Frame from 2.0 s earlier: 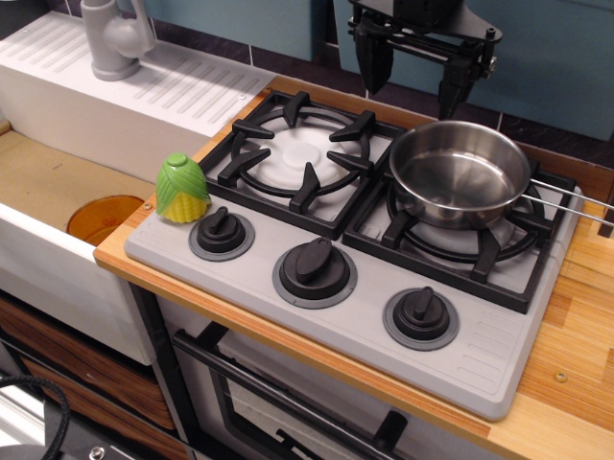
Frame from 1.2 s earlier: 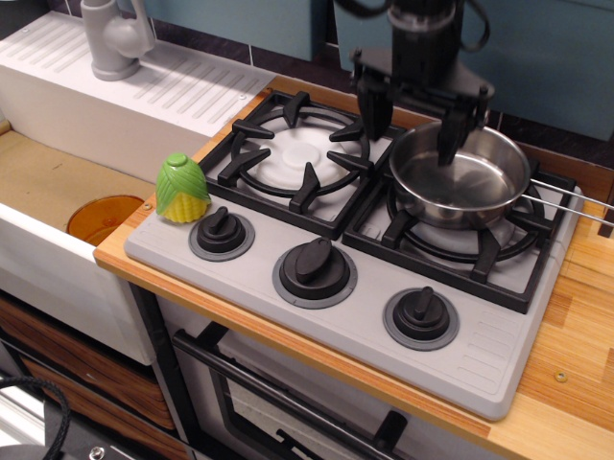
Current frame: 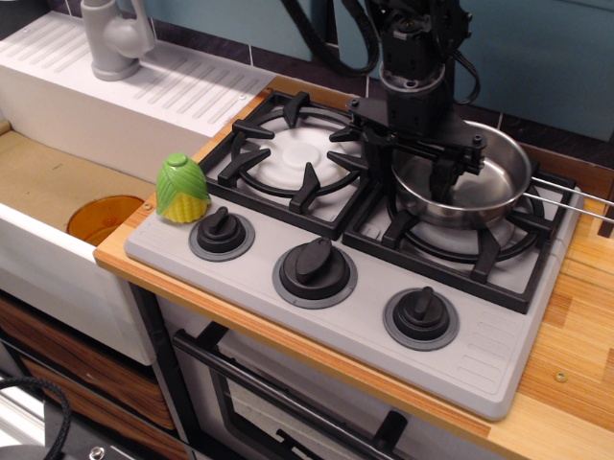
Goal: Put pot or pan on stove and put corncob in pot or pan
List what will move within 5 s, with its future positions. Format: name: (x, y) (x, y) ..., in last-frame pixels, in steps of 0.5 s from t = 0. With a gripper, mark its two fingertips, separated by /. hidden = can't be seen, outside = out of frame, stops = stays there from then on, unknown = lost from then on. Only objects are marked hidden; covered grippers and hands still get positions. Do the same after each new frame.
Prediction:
steel pot with wire handle: (463, 175) (474, 189) (483, 183) (475, 150) (382, 112) (332, 92) (292, 80) (301, 101) (302, 123) (303, 133) (303, 134)
black robot gripper: (378, 178)/(439, 200) (392, 181)/(419, 191) (401, 166)/(422, 173) (396, 127)/(417, 134) (313, 94)/(330, 103) (269, 77)/(284, 85) (235, 63)/(248, 72) (247, 81)/(261, 90) (248, 86)/(266, 97) (250, 80)/(274, 95) (252, 67)/(284, 88)

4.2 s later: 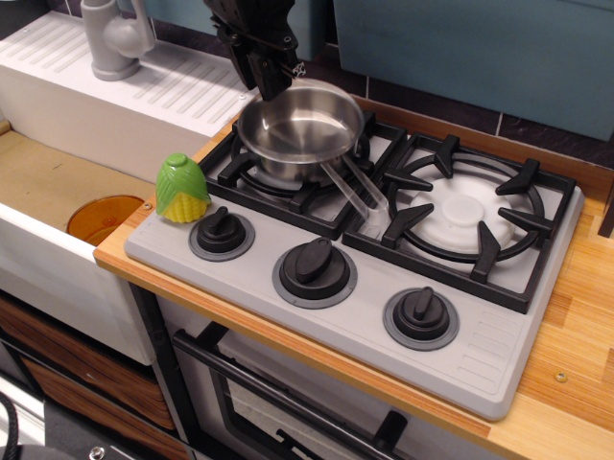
black robot gripper: (248, 88)/(269, 100) (251, 75)/(278, 92) (253, 61)/(288, 85) (256, 48)/(297, 78) (220, 39)/(267, 77) (182, 55)/(235, 92) (147, 93)/(204, 127) (134, 122)/(193, 154) (132, 151)/(192, 181) (142, 169)/(196, 195) (152, 187)/(201, 209)

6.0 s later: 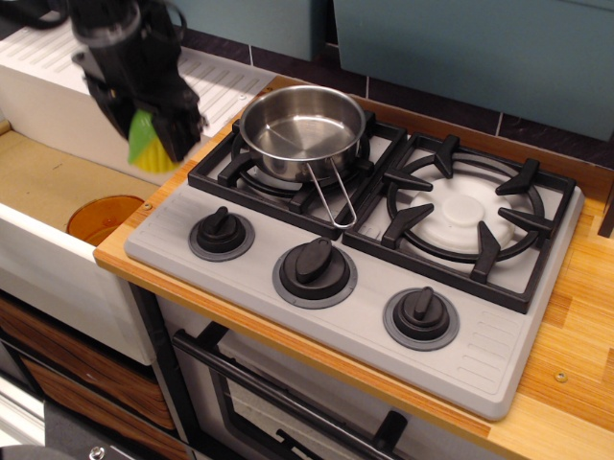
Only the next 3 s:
green and yellow toy corncob: (154, 140) (176, 76) (245, 42) (287, 54) (296, 69) (307, 105) (315, 135)
black robot gripper: (129, 141)/(178, 162) (149, 78)/(201, 97) (215, 48)/(272, 62) (258, 60)/(314, 74) (266, 75)/(322, 89) (267, 87)/(328, 102) (264, 93)/(331, 109)

